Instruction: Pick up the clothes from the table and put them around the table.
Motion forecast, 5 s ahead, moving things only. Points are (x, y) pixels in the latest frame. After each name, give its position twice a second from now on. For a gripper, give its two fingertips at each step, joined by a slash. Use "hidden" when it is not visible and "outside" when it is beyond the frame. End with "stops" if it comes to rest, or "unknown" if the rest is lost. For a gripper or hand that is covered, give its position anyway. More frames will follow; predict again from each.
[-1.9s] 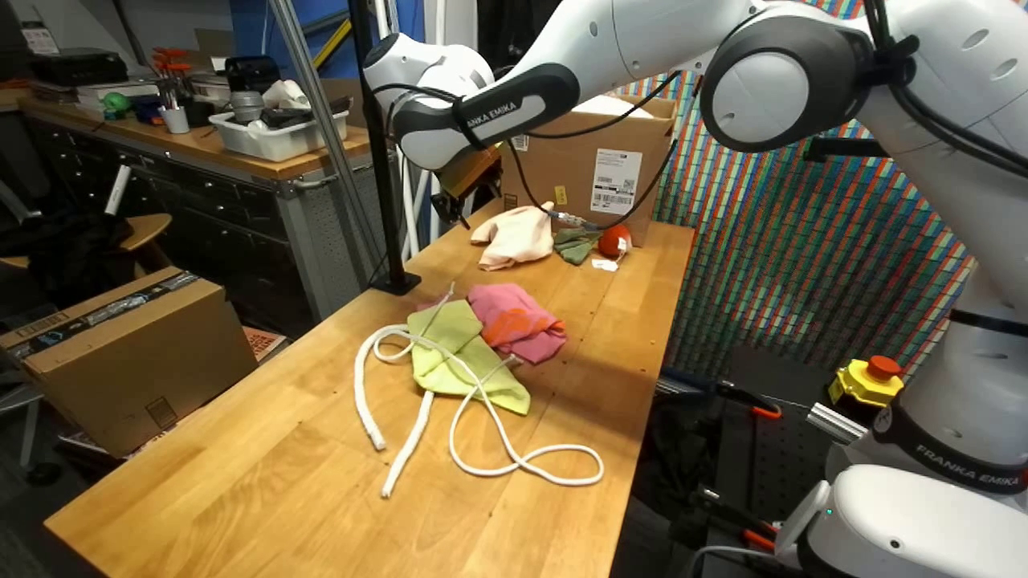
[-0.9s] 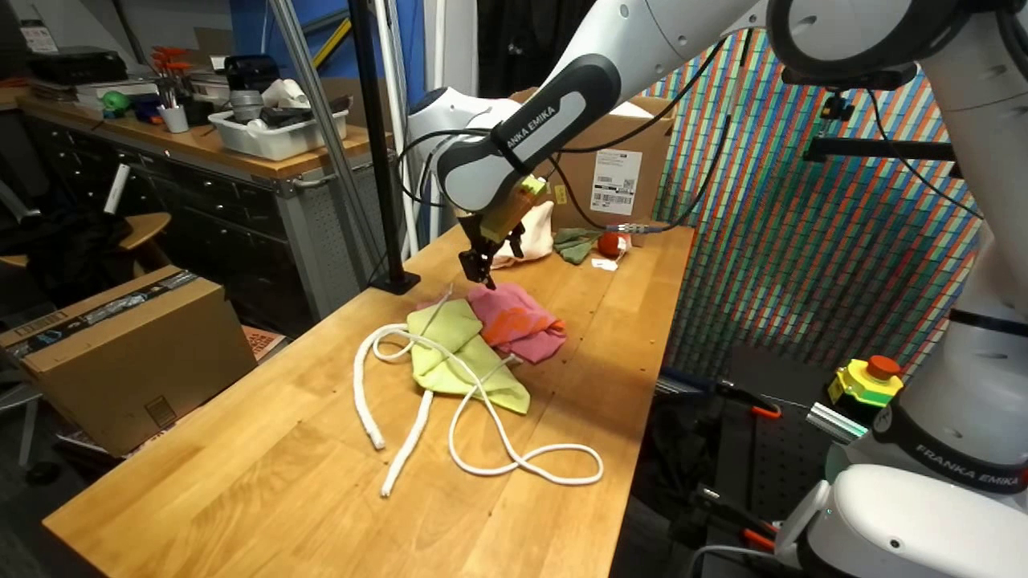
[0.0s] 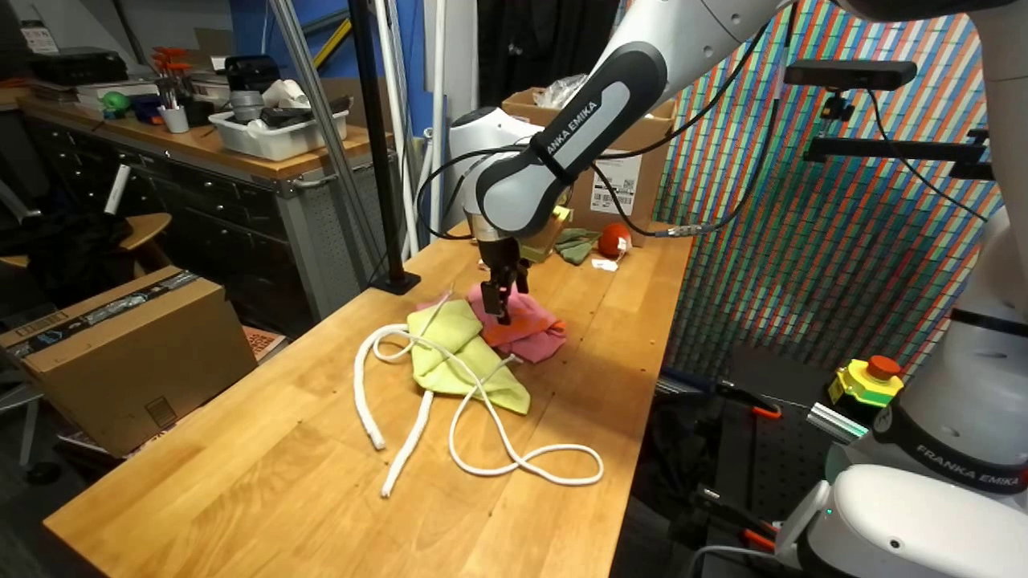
pink cloth with orange patch: (514, 321) (516, 321) (519, 319) (522, 315) (525, 307) (533, 299) (555, 302) (577, 304) (594, 305) (602, 308) (606, 311)
gripper: (522, 292)/(506, 321) (528, 300)/(513, 329) (528, 314)/(521, 326) (532, 312)/(530, 315) (542, 296)/(539, 298) (556, 289)/(553, 291) (576, 293)/(573, 295) (605, 299)/(602, 301) (624, 299)/(621, 301) (630, 298)/(622, 303) (623, 290)/(600, 306)

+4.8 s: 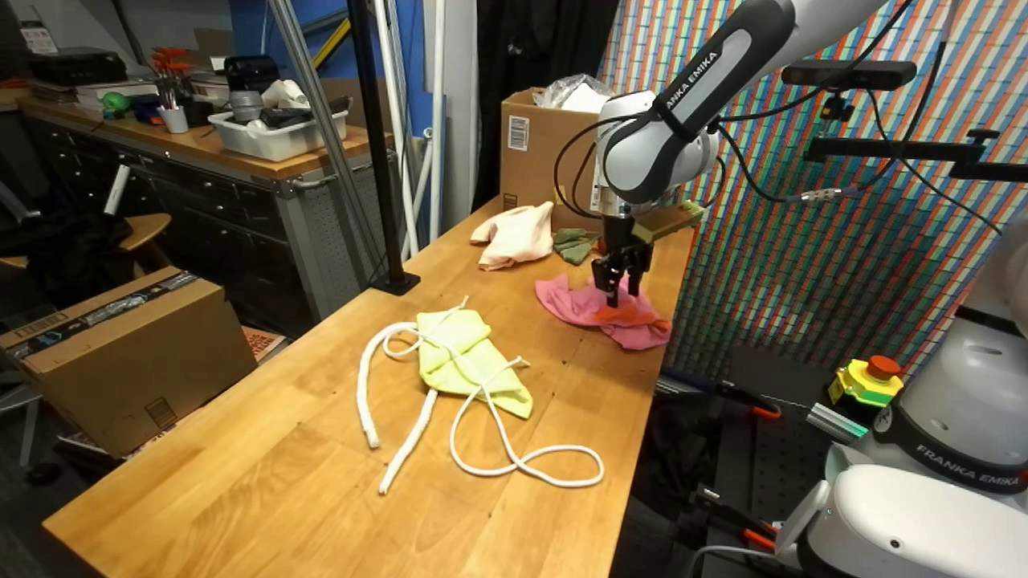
yellow-green cloth: (469, 363) (469, 363) (469, 363) (469, 363) (469, 363) (469, 363) (469, 363) (469, 363) (469, 356) (469, 345) (462, 334)
gripper: (632, 294)/(614, 305) (599, 291)/(576, 315) (568, 300)/(550, 331) (541, 302)/(526, 335) (516, 316)/(506, 351) (495, 313)/(488, 350) (481, 317)/(474, 354) (474, 322)/(466, 358) (470, 327)/(464, 351) (468, 330)/(466, 337) (459, 310)/(457, 317)

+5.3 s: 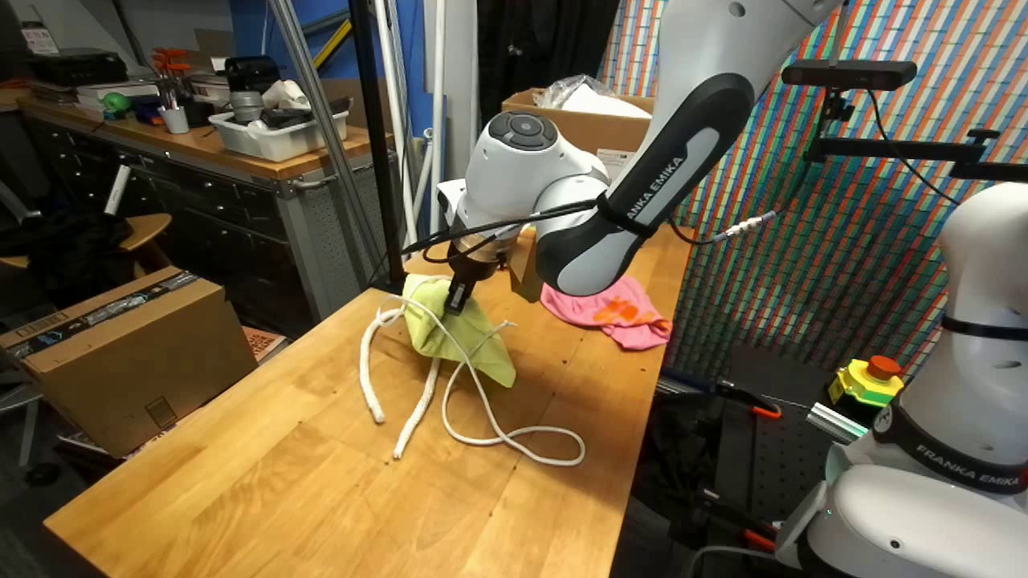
yellow-green cloth: (455, 328) (451, 314) (451, 267) (467, 236) (489, 236) (507, 256) (511, 270) (509, 282) (520, 308) (536, 333) (559, 354)
long thin white rope: (479, 384) (472, 374) (466, 350) (469, 343) (473, 350) (473, 359) stops
gripper: (454, 302)/(451, 309) (452, 291)/(448, 298) (462, 247)/(457, 253) (468, 202)/(462, 209) (500, 212)/(494, 220) (519, 224)/(514, 232) (509, 239)/(506, 247) (512, 253)/(508, 260) (517, 279)/(514, 285) (525, 303)/(522, 308) (545, 329)/(545, 334)

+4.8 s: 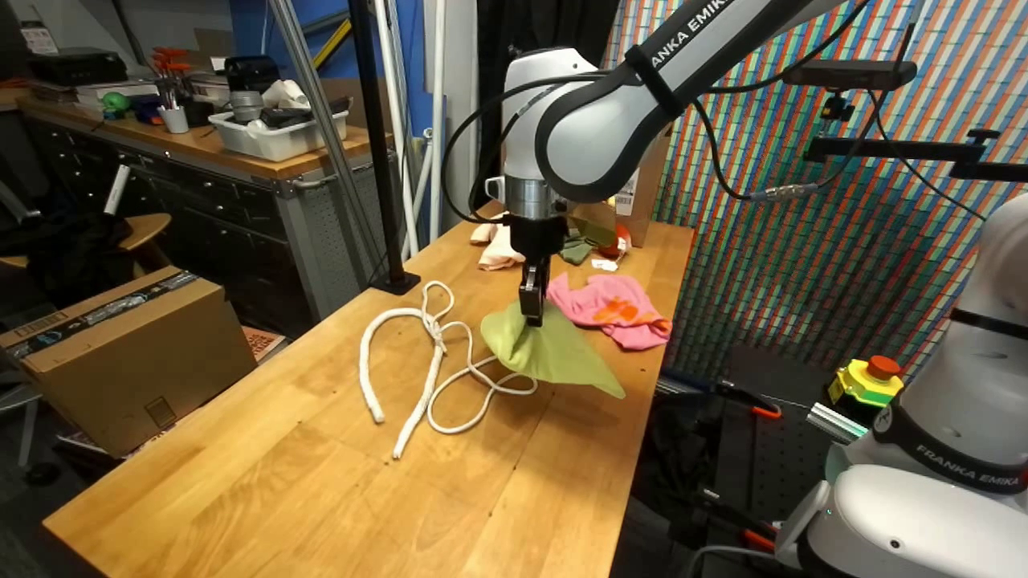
yellow-green cloth: (546, 348) (578, 362) (598, 366) (618, 370) (638, 374) (647, 382) (653, 390) (660, 399) (643, 427) (633, 442) (633, 442)
gripper: (536, 319)/(534, 324) (558, 336)/(558, 342) (575, 341)/(576, 346) (600, 341)/(600, 347) (616, 348)/(616, 354) (617, 355)/(617, 361) (621, 364)/(621, 370) (628, 374)/(628, 380) (625, 365)/(626, 387) (616, 353)/(618, 387) (563, 334)/(565, 374)

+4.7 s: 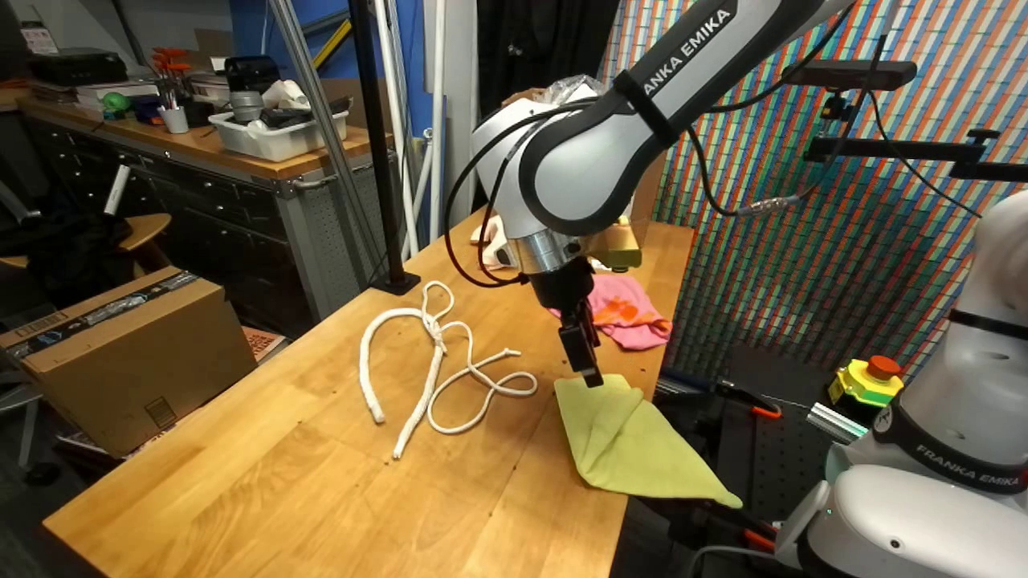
gripper: (593, 345)/(595, 381) (541, 332)/(540, 375) (517, 333)/(509, 379) (508, 331)/(496, 377) (497, 331)/(485, 377) (478, 307)/(458, 349) (472, 302)/(448, 341) (472, 296)/(448, 332) (474, 301)/(446, 333) (468, 307)/(450, 325) (464, 311)/(462, 313)

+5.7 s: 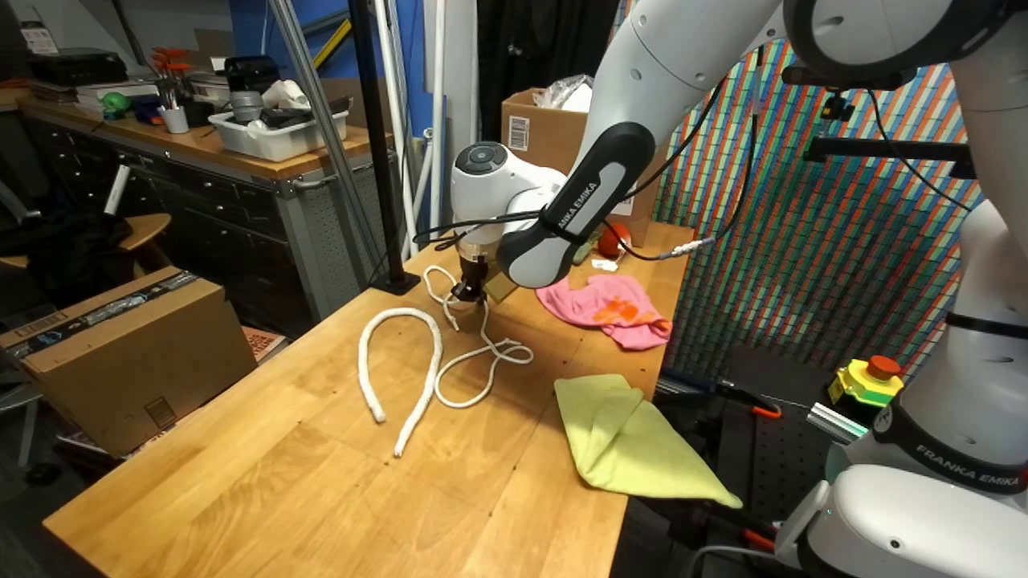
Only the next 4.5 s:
long thin white rope: (475, 339) (477, 336) (479, 332) (481, 329) (486, 326) stops
gripper: (480, 300)/(479, 301) (487, 298)/(486, 299) (495, 294)/(493, 295) (503, 293)/(502, 295) (517, 291)/(516, 292) (528, 289)/(527, 290) (530, 284)/(520, 293) (530, 275)/(504, 298) (522, 268)/(493, 294) (493, 278)/(465, 307)

